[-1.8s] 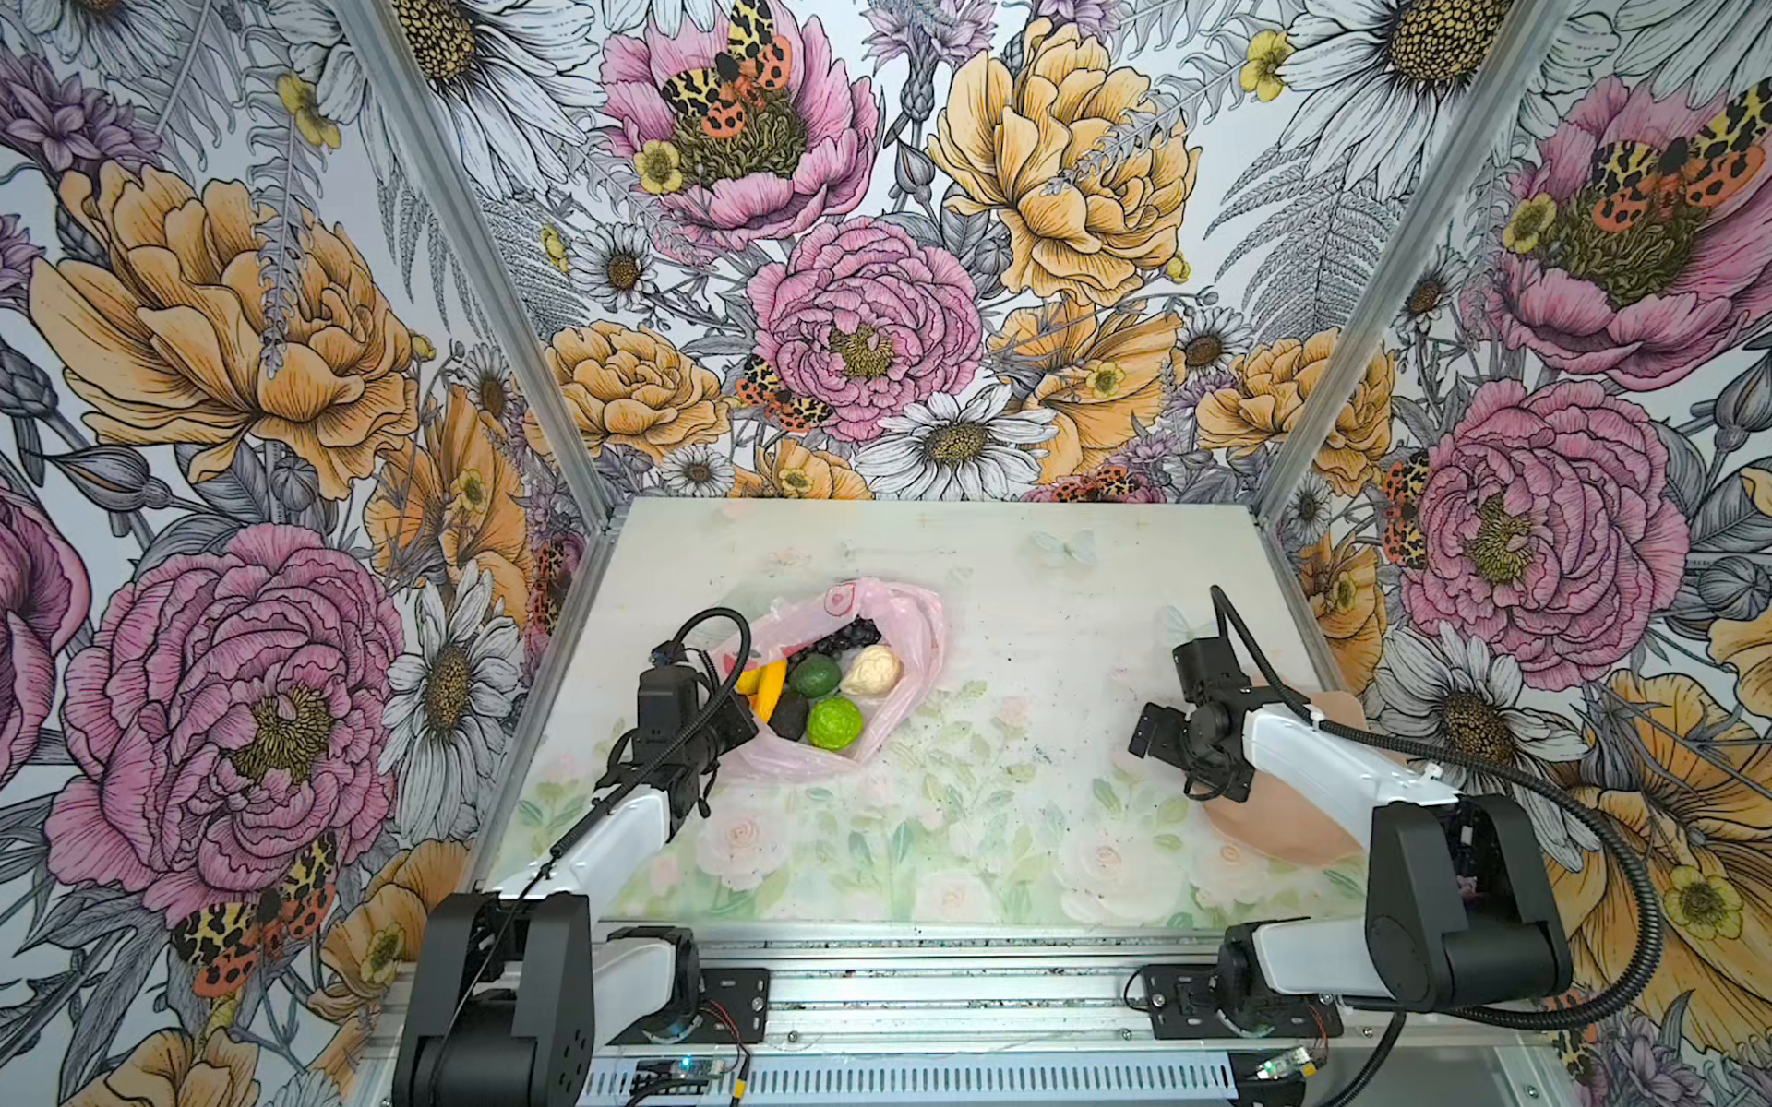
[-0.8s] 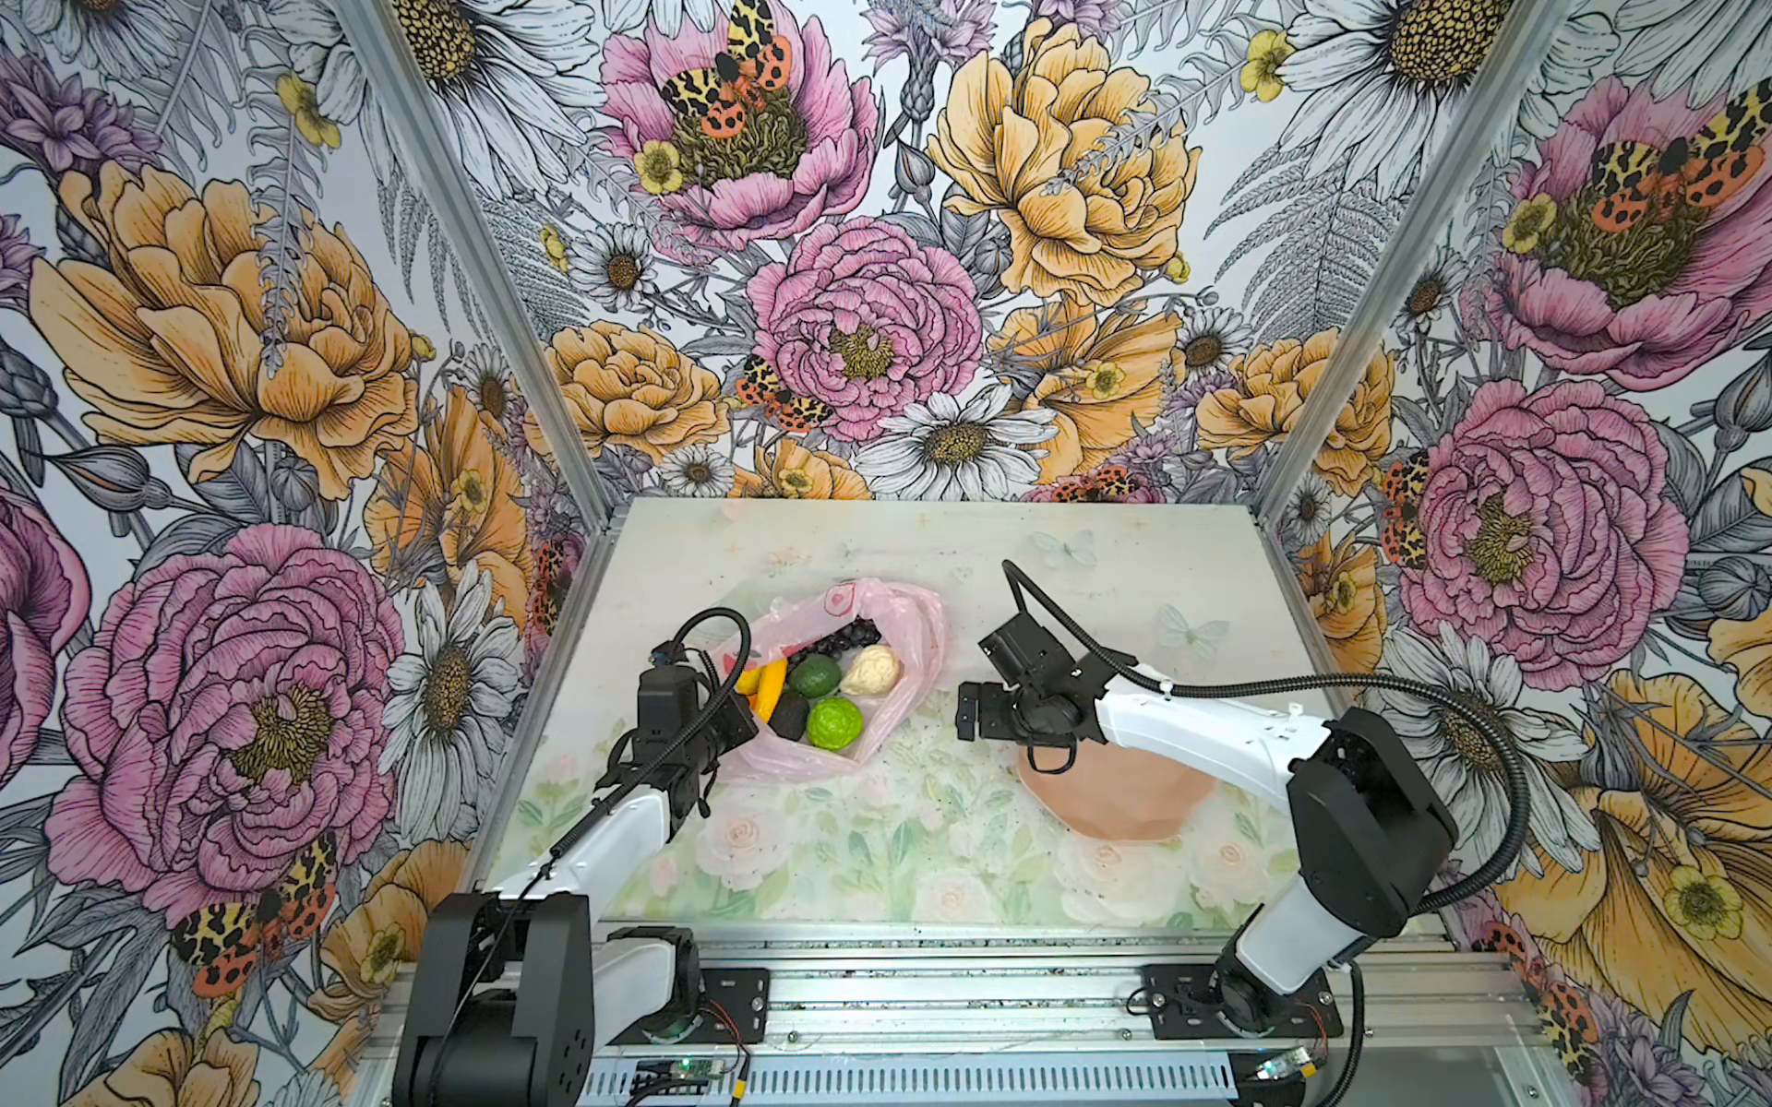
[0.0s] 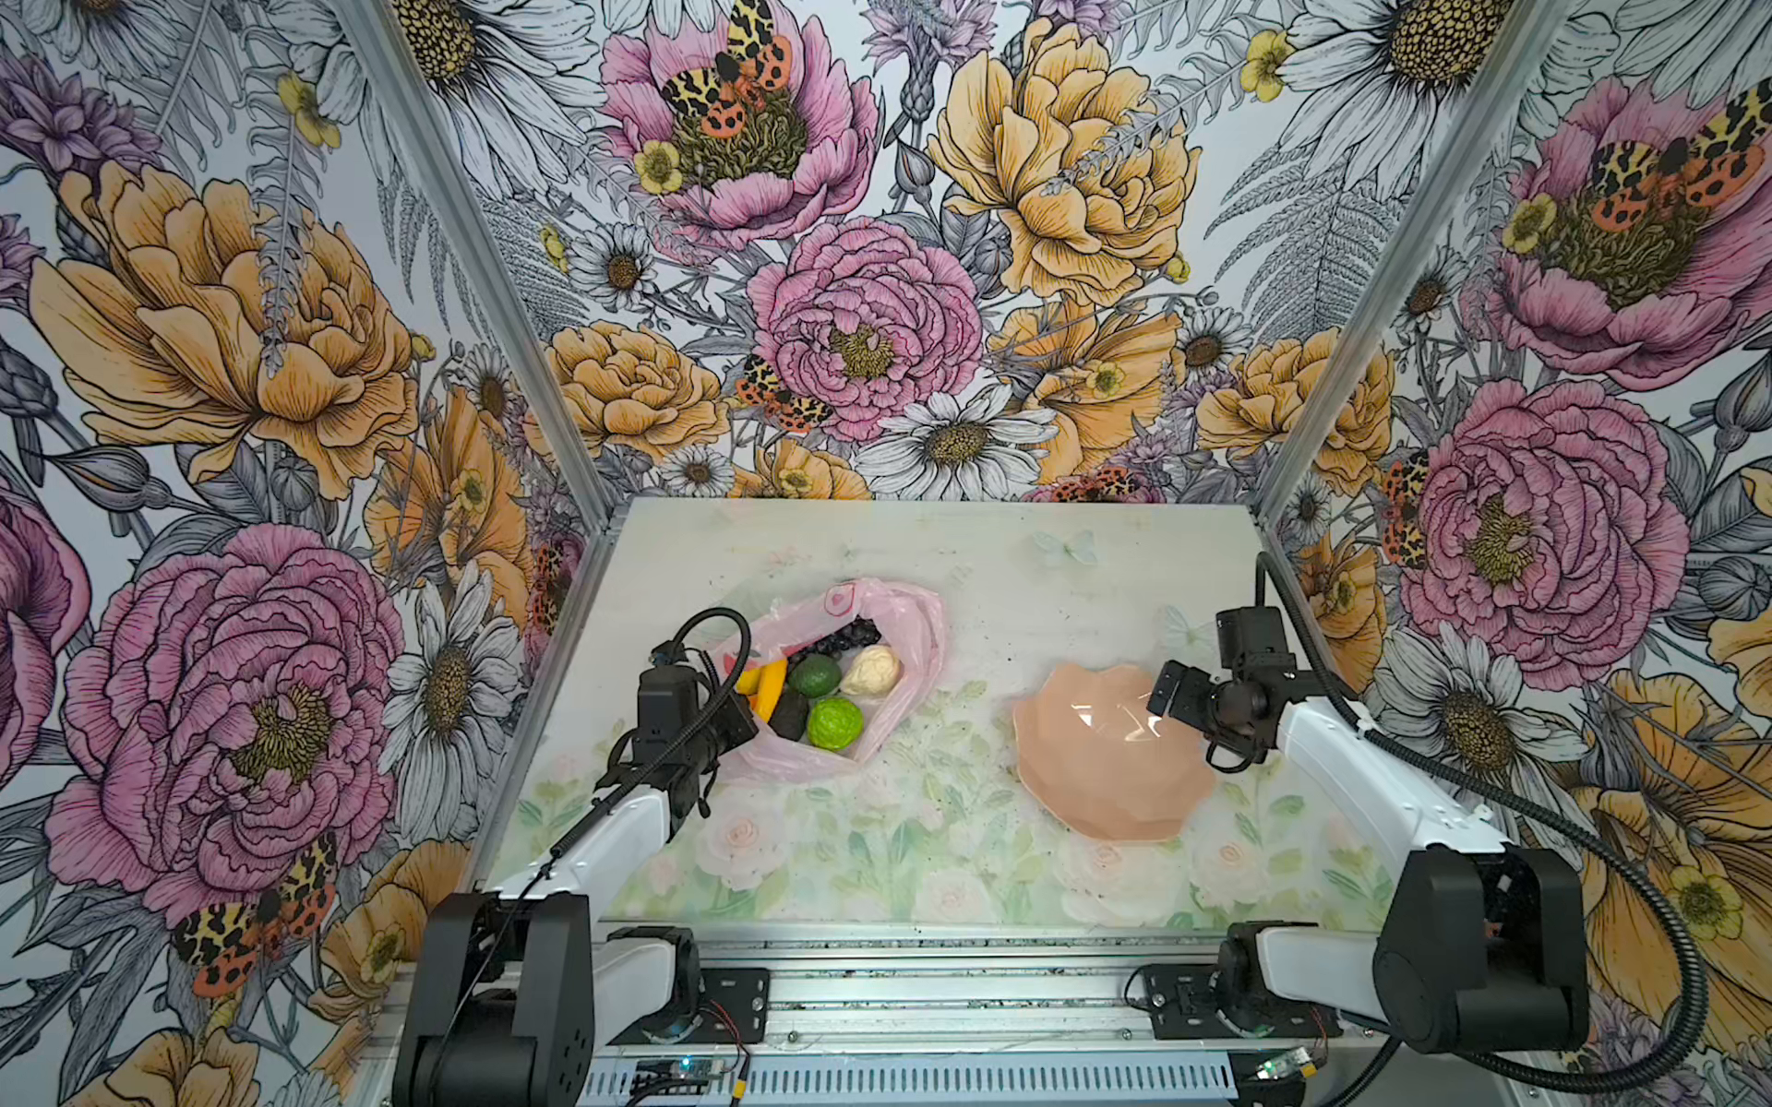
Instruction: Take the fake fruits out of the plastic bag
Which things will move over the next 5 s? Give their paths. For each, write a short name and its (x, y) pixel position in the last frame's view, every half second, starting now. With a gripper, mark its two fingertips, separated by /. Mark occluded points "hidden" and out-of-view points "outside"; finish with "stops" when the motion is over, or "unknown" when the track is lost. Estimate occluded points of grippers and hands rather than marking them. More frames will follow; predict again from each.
peach scalloped bowl: (1113, 750) (1073, 742) (1033, 733) (991, 731) stops
robot's right gripper: (1152, 698)/(1219, 731) (1116, 731)/(1182, 760) (1042, 735)/(1106, 755) (1012, 725)/(1076, 739) (974, 641)/(1043, 645) (823, 702)/(883, 685) (815, 676)/(868, 675) (833, 668)/(882, 672) (842, 662)/(894, 669) (837, 667)/(890, 672) (852, 669)/(890, 670)

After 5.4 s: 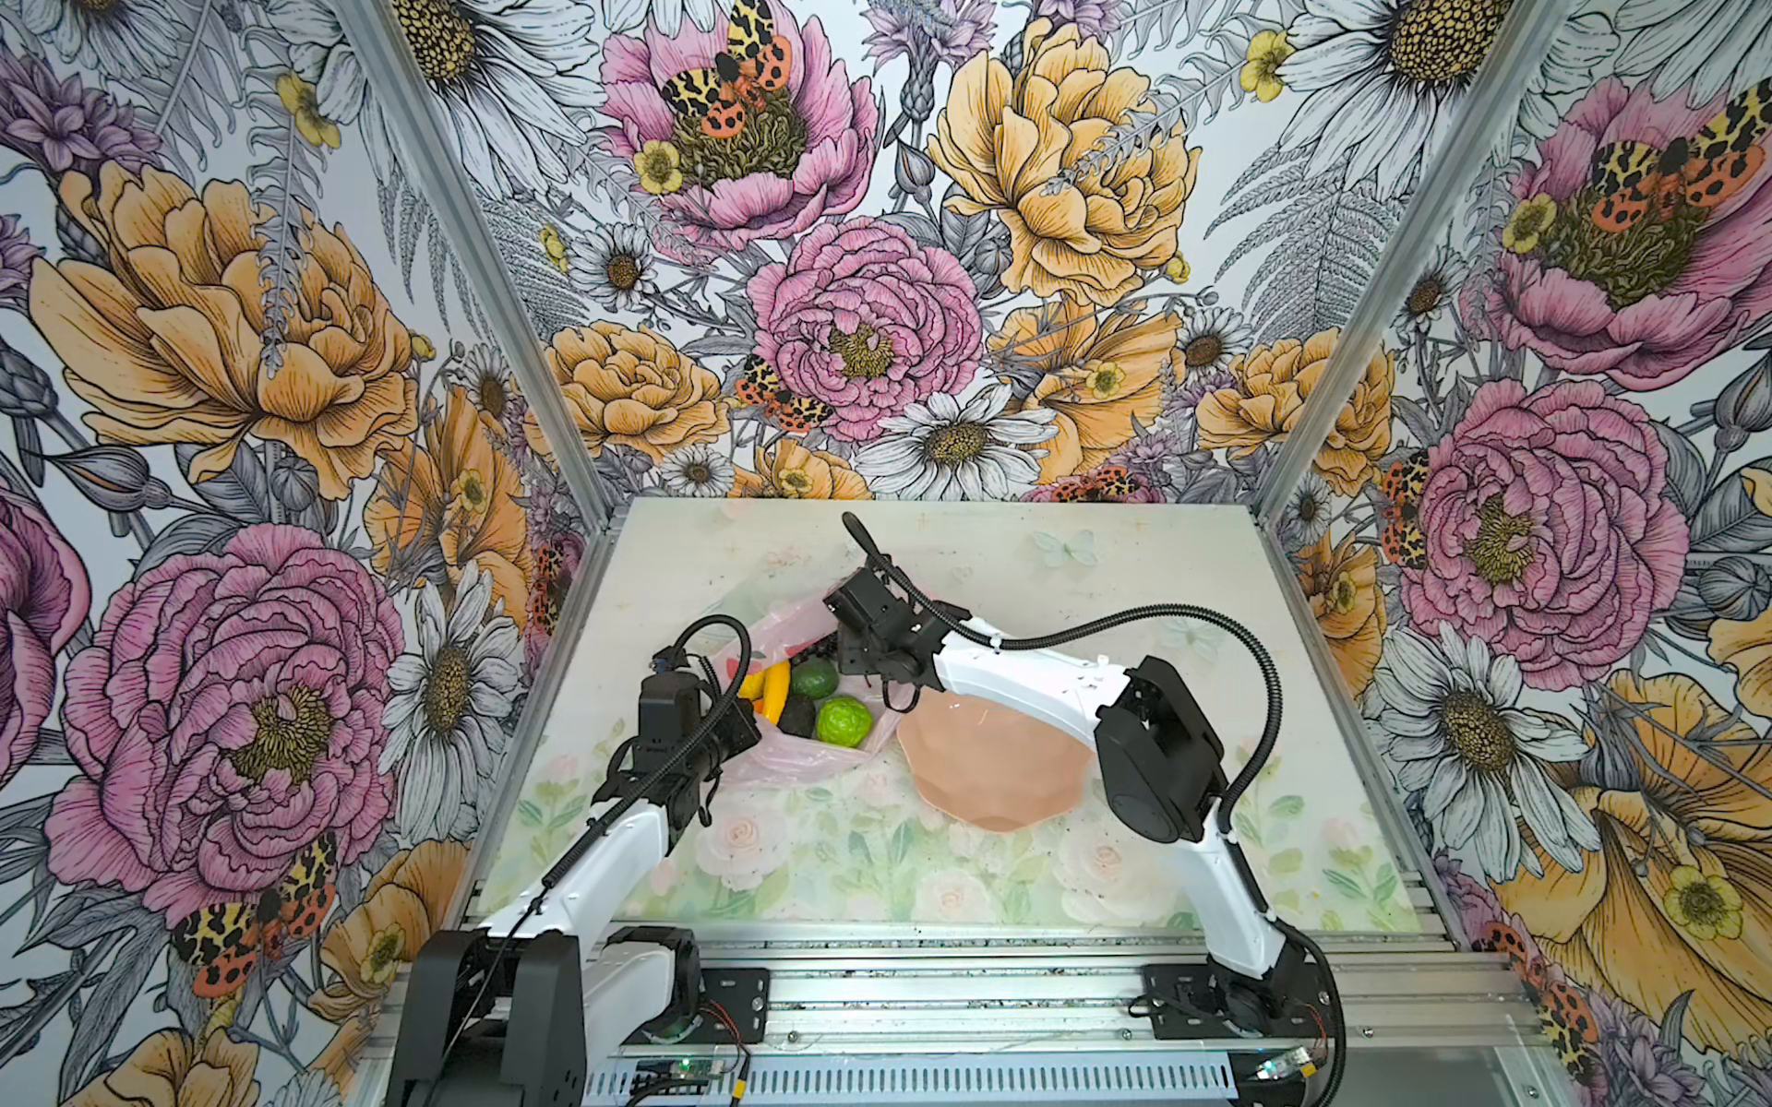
robot's right gripper: (846, 645)/(885, 643) (859, 671)/(898, 663) (963, 752)/(998, 730) (1006, 776)/(1036, 749) (1008, 784)/(1036, 754) (1003, 789)/(1040, 748) (993, 778)/(1035, 734) (880, 716)/(930, 678) (820, 724)/(867, 692) stops

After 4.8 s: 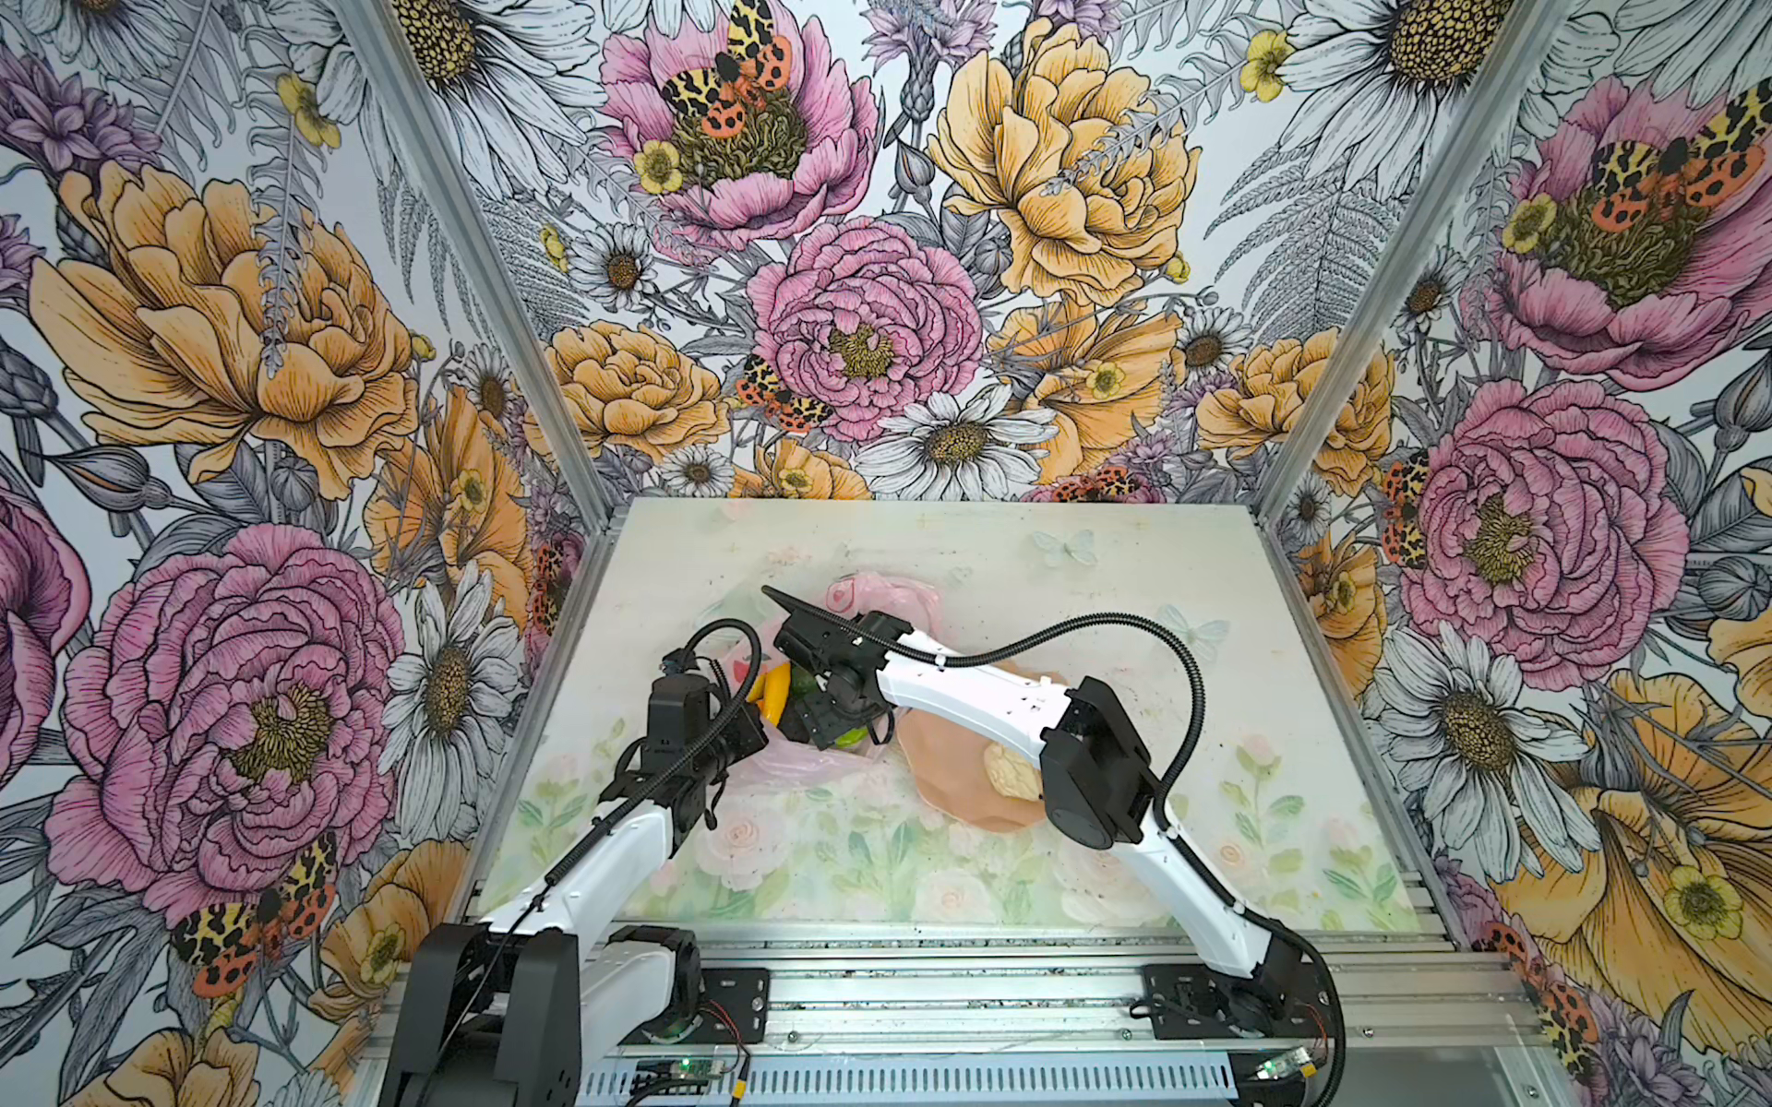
bright green bumpy fruit: (845, 722) (845, 720) hidden hidden hidden hidden (994, 739) stops
robot's right gripper: (823, 728)/(870, 701) (822, 725)/(864, 702) (819, 703)/(862, 679) (849, 681)/(896, 656) (962, 682)/(1011, 661) (987, 694)/(1035, 677) (976, 729)/(1022, 711) (974, 742)/(1021, 723) (969, 747)/(1030, 722) (963, 744)/(1026, 718) (839, 692)/(898, 671)

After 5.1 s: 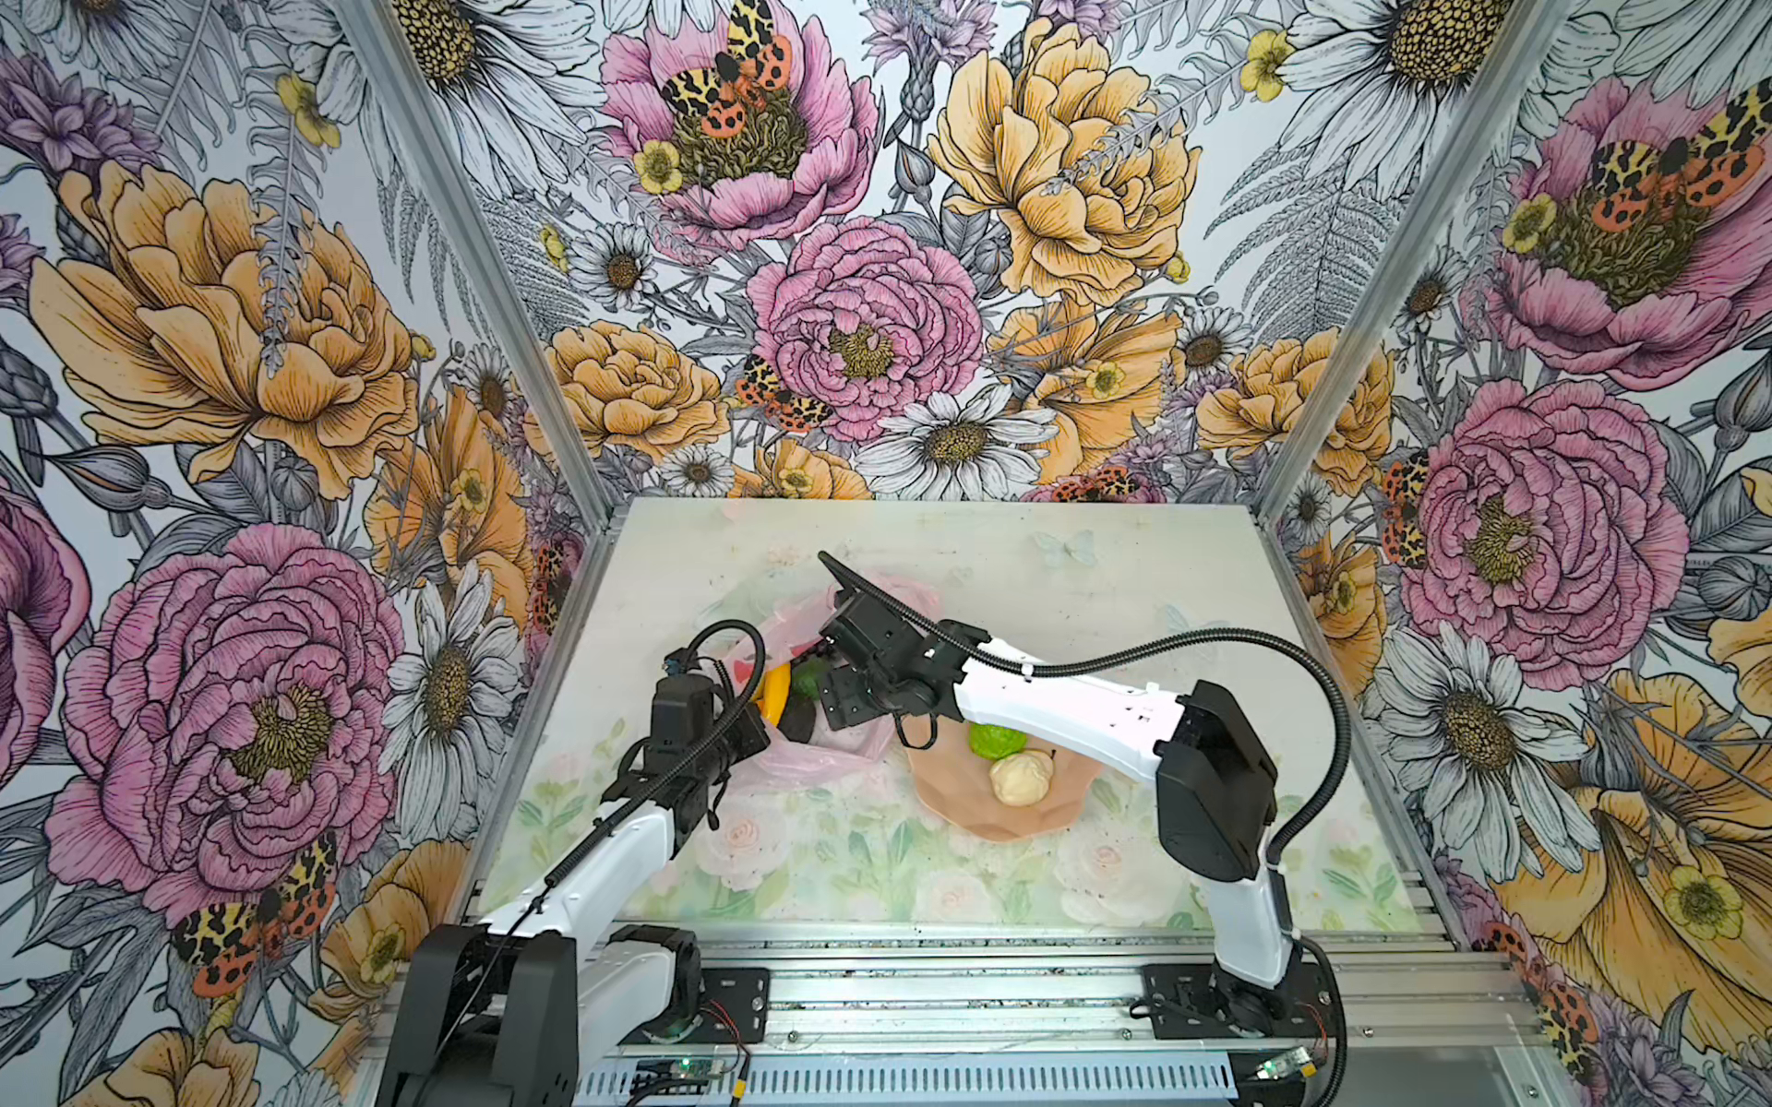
robot's right gripper: (828, 697)/(885, 678) (808, 683)/(861, 670) (789, 686)/(846, 671) (794, 686)/(843, 676) (812, 690)/(859, 678) (842, 702)/(891, 685) (925, 764)/(975, 741) (960, 787)/(1010, 764) (962, 792)/(1011, 770) (966, 802)/(1015, 778) (977, 794)/(1027, 771)

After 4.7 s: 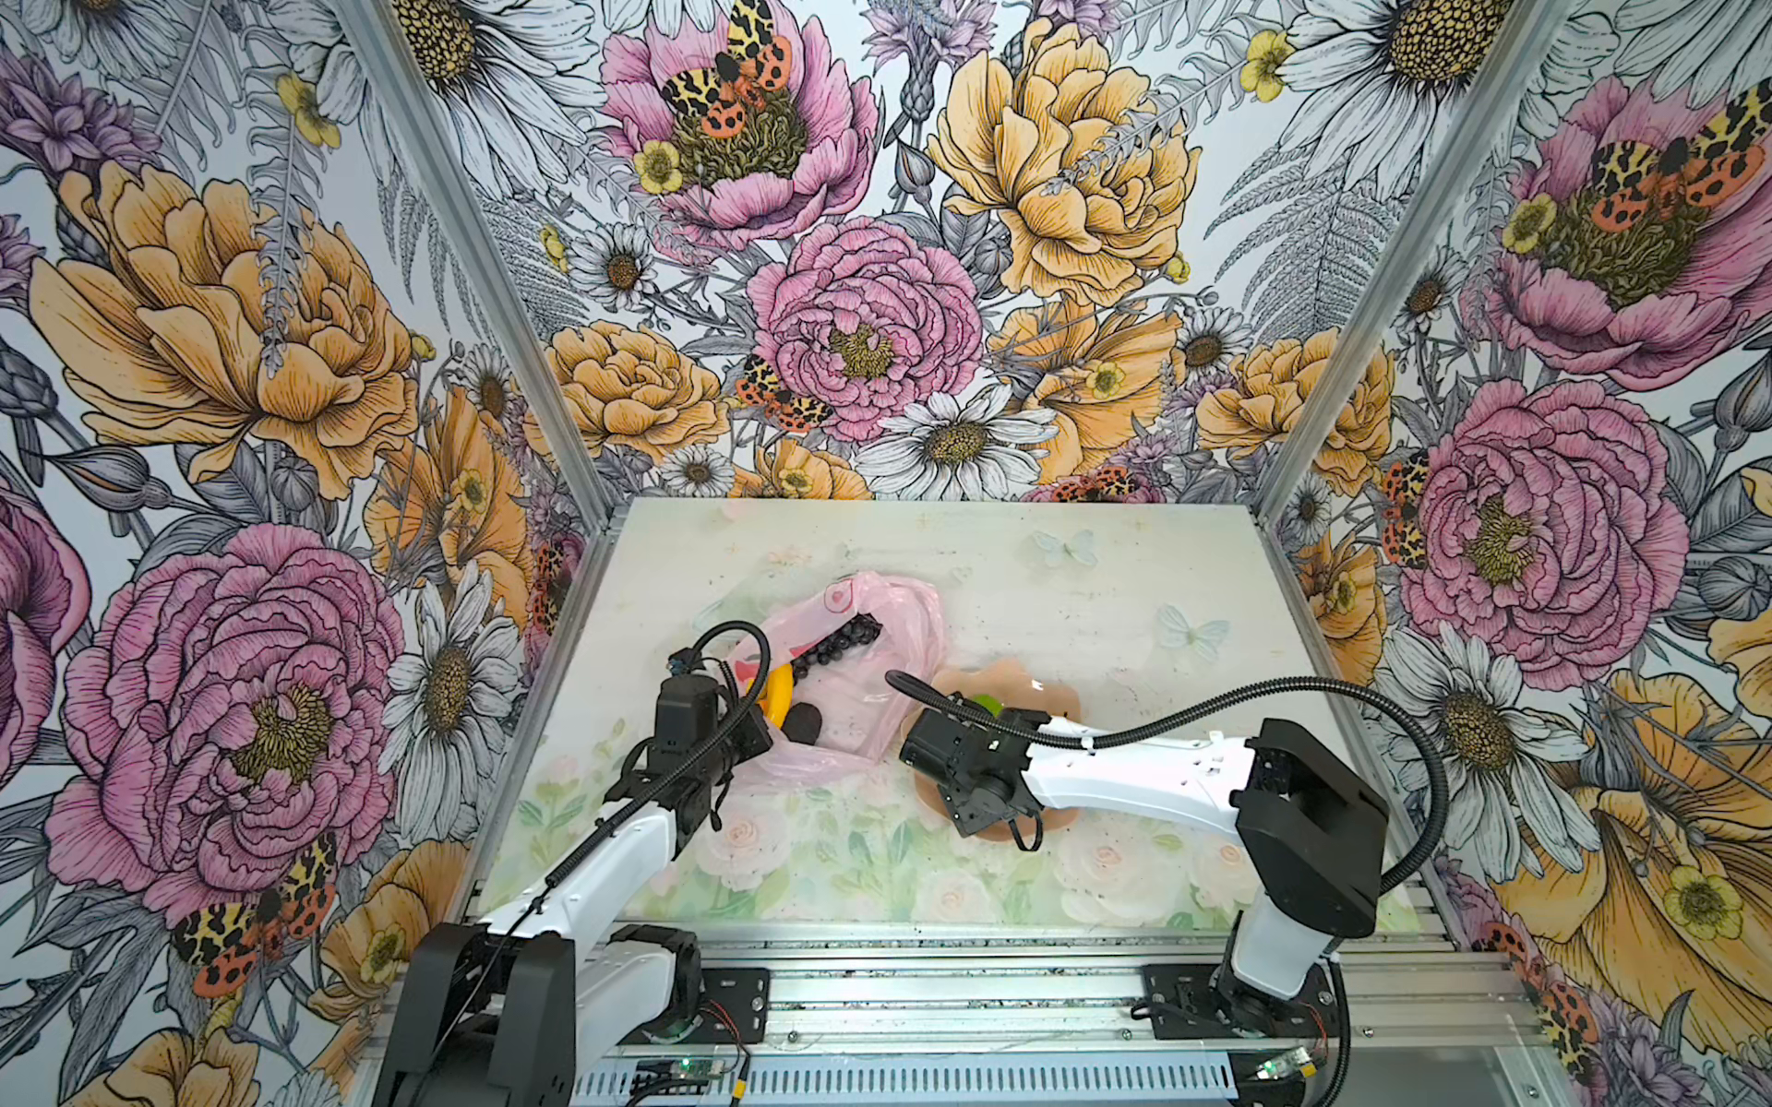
robot's left gripper: (753, 713)/(761, 710) (753, 713)/(760, 710) (753, 713)/(760, 710) (753, 713)/(760, 710) (753, 714)/(759, 711) (755, 731)/(761, 727) (748, 754)/(754, 749) stops
robot's right gripper: (969, 803)/(1019, 778) (980, 792)/(1032, 768) (979, 790)/(1039, 764) (971, 773)/(1039, 747) (934, 722)/(996, 702) (827, 715)/(880, 699) (796, 740)/(846, 724) (783, 739)/(832, 723) (779, 736)/(830, 720) (788, 730)/(834, 716) (805, 724)/(848, 709)

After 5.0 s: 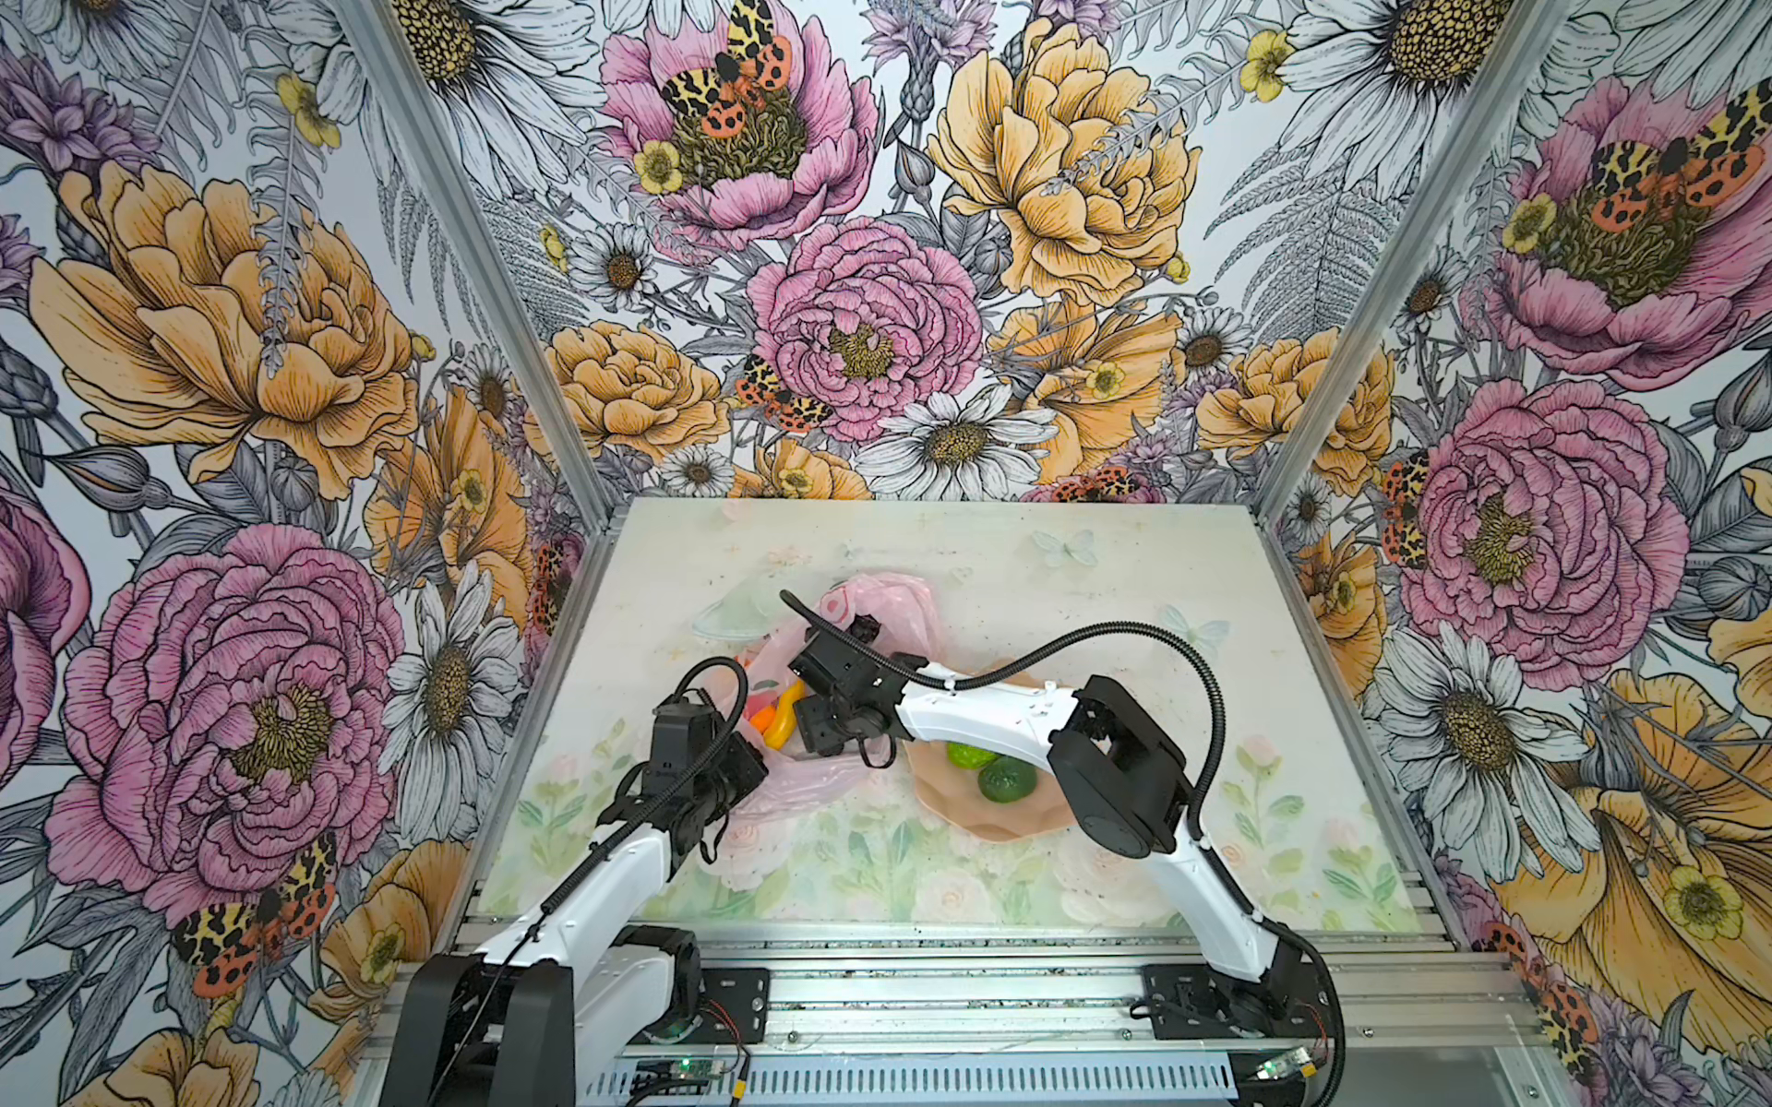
black avocado: hidden hidden hidden (908, 728) (954, 751) (1034, 772) (1063, 777) (1057, 780) (1046, 779) stops
robot's left gripper: (754, 761)/(760, 756) (759, 719)/(765, 715) stops
robot's right gripper: (805, 724)/(848, 709) (811, 713)/(854, 698) (816, 705)/(842, 698) (849, 691)/(878, 682) (939, 722)/(969, 712) (1024, 741)/(1055, 733) (1048, 745)/(1079, 740) (1043, 749)/(1075, 745) (1030, 747)/(1068, 743) (1025, 743)/(1069, 738) (989, 705)/(1037, 701)

